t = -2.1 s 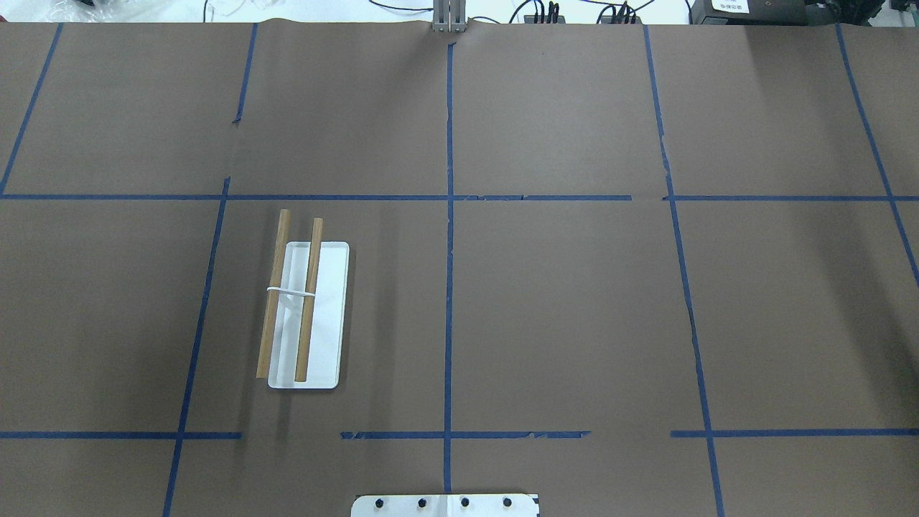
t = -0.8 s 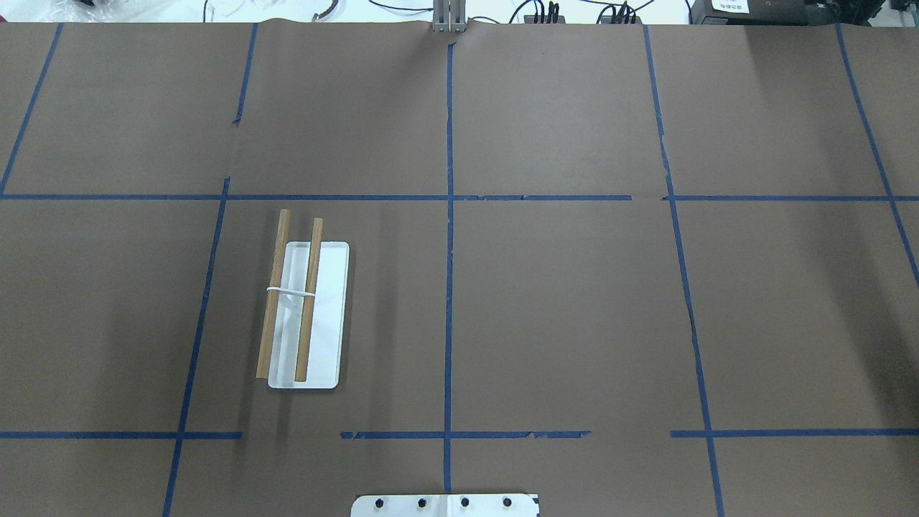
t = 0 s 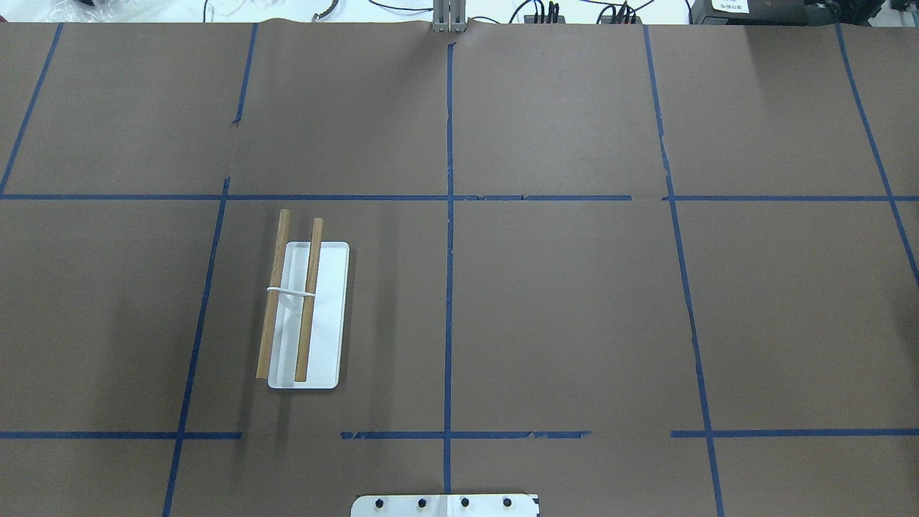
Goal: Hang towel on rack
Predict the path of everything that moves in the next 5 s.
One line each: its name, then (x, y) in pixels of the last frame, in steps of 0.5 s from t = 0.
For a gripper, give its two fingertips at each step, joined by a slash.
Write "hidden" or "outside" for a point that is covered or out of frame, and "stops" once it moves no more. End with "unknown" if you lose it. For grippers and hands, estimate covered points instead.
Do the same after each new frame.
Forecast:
purple towel: hidden hidden hidden hidden hidden (688, 183) (519, 185) (474, 171) (449, 154) (445, 146) (437, 161)
robot's left gripper: outside outside outside outside outside (113, 117)/(157, 93) (256, 141)/(301, 96) (314, 150)/(354, 92) (339, 166)/(378, 107) (352, 166)/(385, 116) (373, 138)/(375, 136)
robot's right gripper: outside outside outside outside outside (710, 139)/(711, 140) (527, 144)/(528, 145) (452, 127)/(453, 128) (441, 103)/(442, 104) (437, 98)/(438, 99) (437, 123)/(438, 124)

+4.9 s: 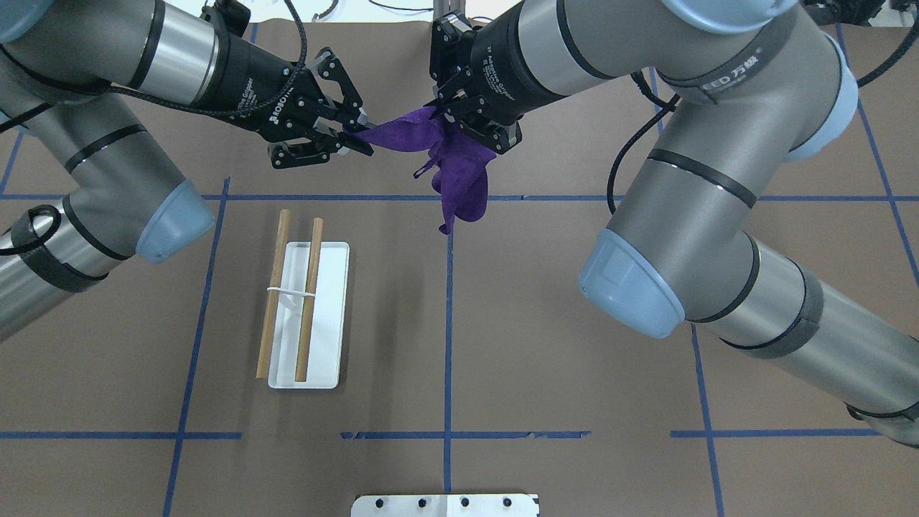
purple towel: (447, 157) (360, 196) (332, 228) (312, 260) (293, 290) (286, 285) (297, 285) (307, 286) stops
robot's left gripper: (373, 139)/(376, 135) (362, 144)/(363, 142) (346, 192)/(347, 190) (283, 236)/(284, 235) (230, 255)/(231, 254) (215, 244)/(216, 243) (203, 240)/(210, 235) (134, 241)/(170, 229) outside/(24, 197) outside outside
robot's right gripper: (435, 120)/(436, 121) (467, 136)/(492, 174) (480, 130)/(525, 193) (492, 126)/(537, 187) (499, 120)/(543, 182) (519, 115)/(562, 174) (526, 112)/(569, 171) (582, 129)/(629, 177) (757, 151)/(819, 166) outside outside

